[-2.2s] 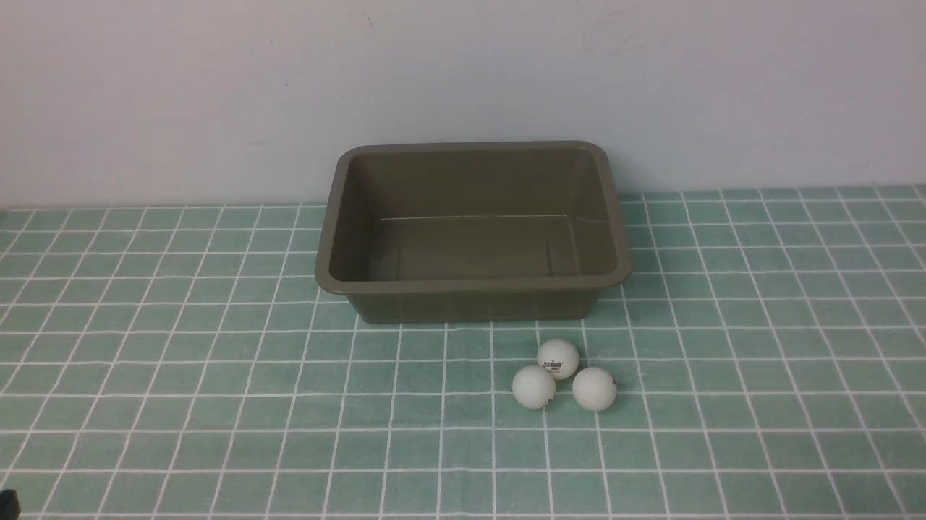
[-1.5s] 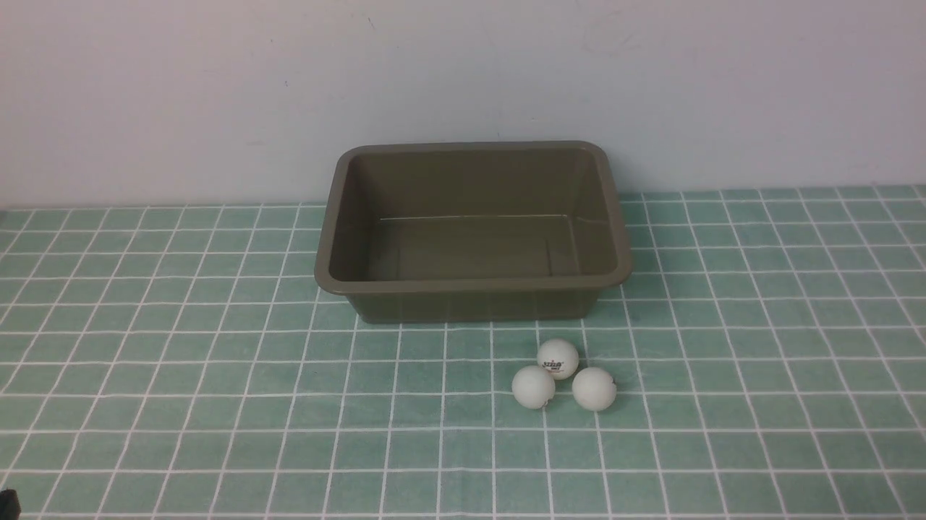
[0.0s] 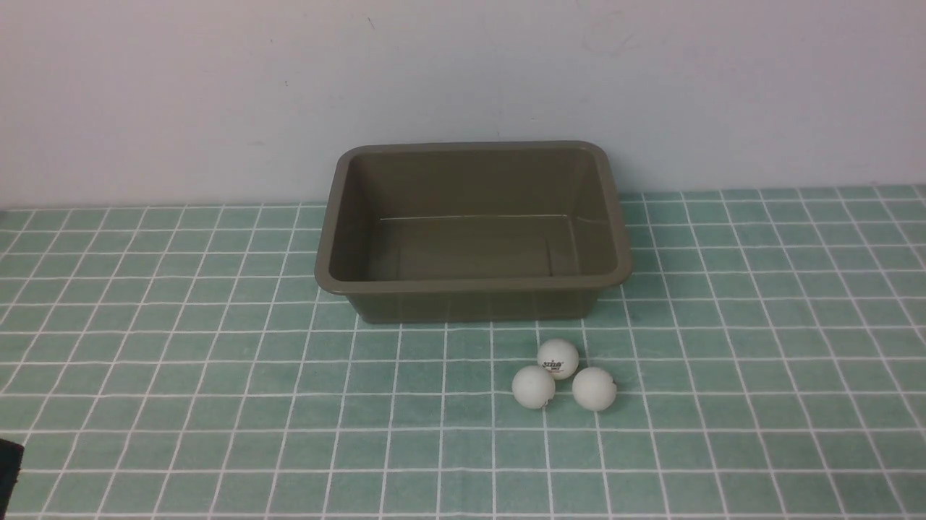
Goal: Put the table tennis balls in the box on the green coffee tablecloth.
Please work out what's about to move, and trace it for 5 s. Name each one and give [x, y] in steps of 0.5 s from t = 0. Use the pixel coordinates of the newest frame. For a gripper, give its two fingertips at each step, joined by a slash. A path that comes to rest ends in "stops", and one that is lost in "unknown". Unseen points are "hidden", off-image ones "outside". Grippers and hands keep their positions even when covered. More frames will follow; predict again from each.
robot's left gripper: [27, 408]/[27, 408] outside [46, 386]/[46, 386] [92, 408]/[92, 408] [93, 408]/[93, 408] [93, 408]/[93, 408] [94, 407]/[94, 407] [94, 407]/[94, 407] [94, 407]/[94, 407] [101, 411]/[101, 411] [106, 414]/[106, 414]
robot's right gripper: outside outside [925, 362]/outside [694, 318]/[694, 318] [701, 404]/[702, 404] [653, 357]/[662, 352] [612, 386]/[660, 352] [594, 386]/[636, 355] [613, 383]/[641, 366] [532, 180]/[560, 161] [541, 212]/[585, 182]

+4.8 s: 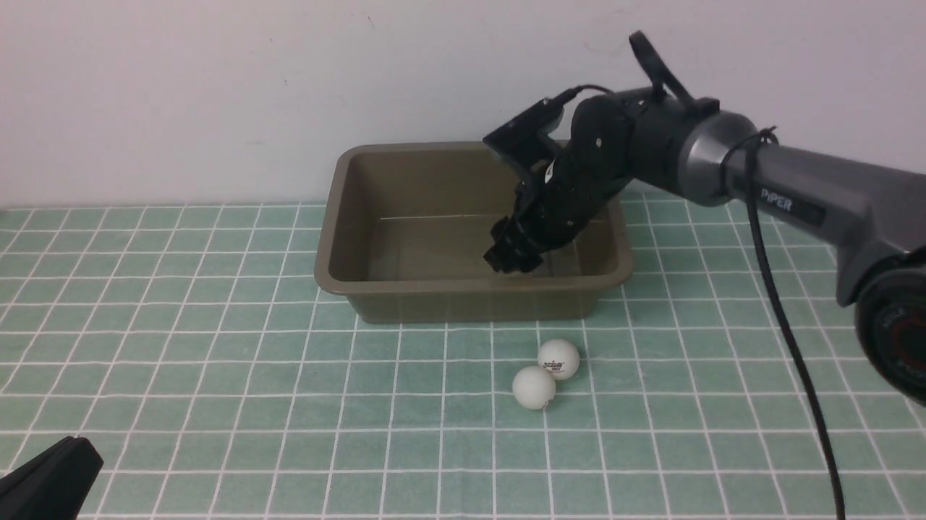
white table tennis ball: hidden [499, 279] [470, 273] [444, 266] [437, 265] [440, 266] [451, 270] [466, 273] stops
robot's right gripper: [525, 256]/[559, 232] [568, 58]/[630, 39] [575, 290]/[630, 273] [535, 380]/[585, 357] [536, 373]/[577, 356] [537, 375]/[575, 358] [534, 393]/[569, 377] [446, 266]/[480, 250] [497, 216]/[529, 200] [523, 180]/[573, 155] [640, 120]/[703, 93]

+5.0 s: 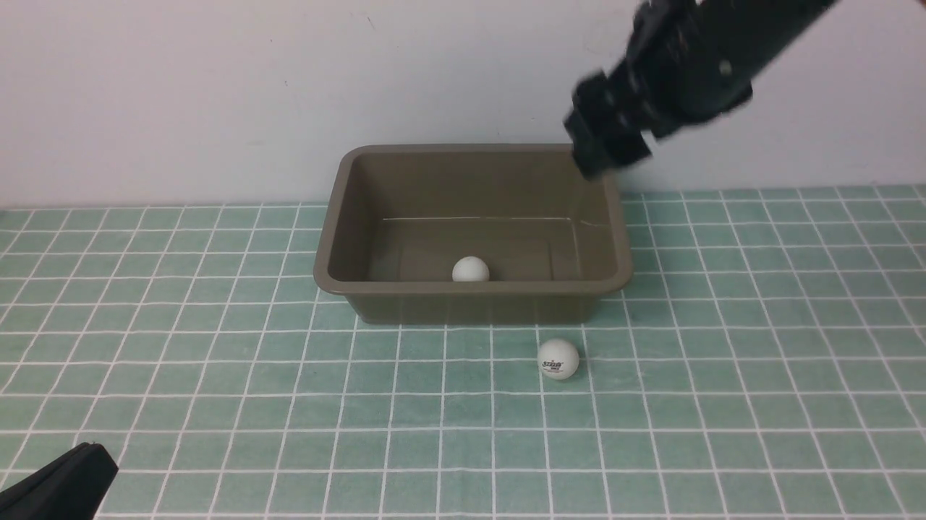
white table tennis ball with logo: [558, 360] [558, 360] [558, 360] hidden hidden hidden hidden hidden [472, 237] [473, 248] [479, 248]
robot's right gripper: [640, 120]/[703, 93] [597, 328]/[647, 312] [567, 338]/[613, 323] [561, 342]/[604, 327] [546, 375]/[580, 359] [543, 167]/[577, 154] [534, 193]/[574, 173] outside outside outside outside

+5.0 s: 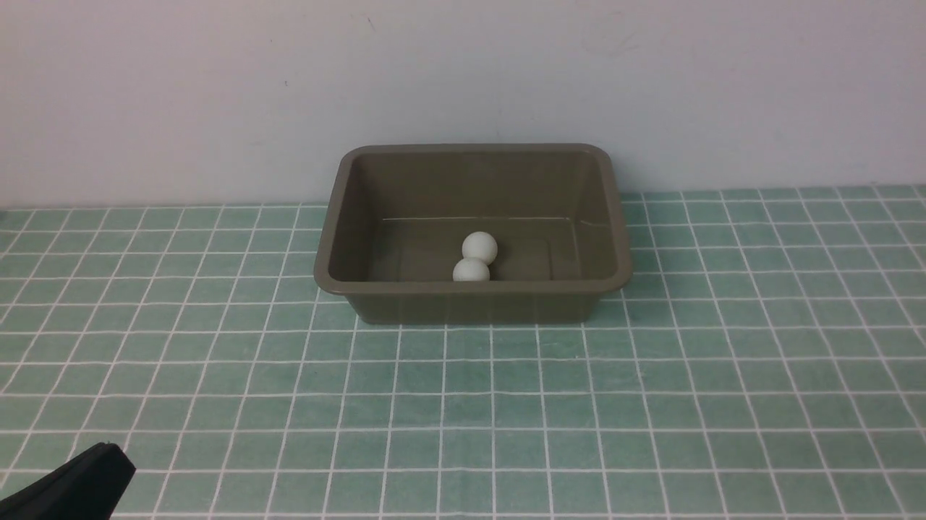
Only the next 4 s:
robot's left gripper: [137, 423]/[137, 423] [137, 423]/[137, 423] [115, 414]/[115, 414] [34, 405]/[34, 405] [70, 444]/[70, 444] [57, 456]/[57, 456] stops

